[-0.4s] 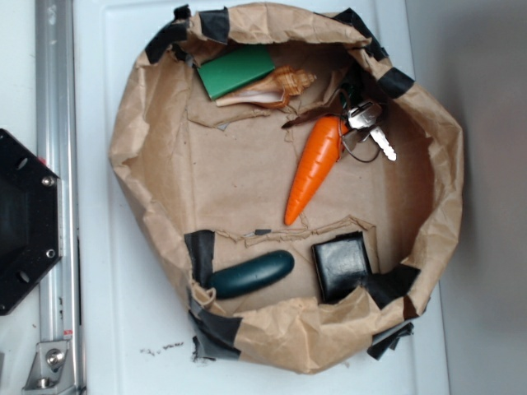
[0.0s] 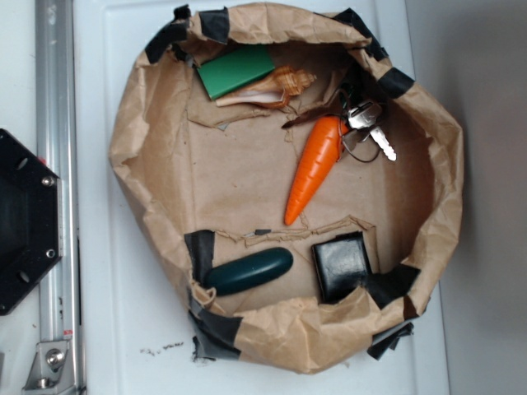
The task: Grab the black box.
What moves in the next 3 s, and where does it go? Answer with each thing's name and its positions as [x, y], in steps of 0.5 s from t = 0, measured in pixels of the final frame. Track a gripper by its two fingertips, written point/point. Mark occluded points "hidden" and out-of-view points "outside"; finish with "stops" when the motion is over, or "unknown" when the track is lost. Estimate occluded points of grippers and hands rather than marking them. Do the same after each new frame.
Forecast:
black robot gripper: outside outside [292, 218]/[366, 226] [289, 224]/[363, 232] [284, 235]/[358, 240] [288, 228]/[351, 224] [313, 263]/[371, 255]

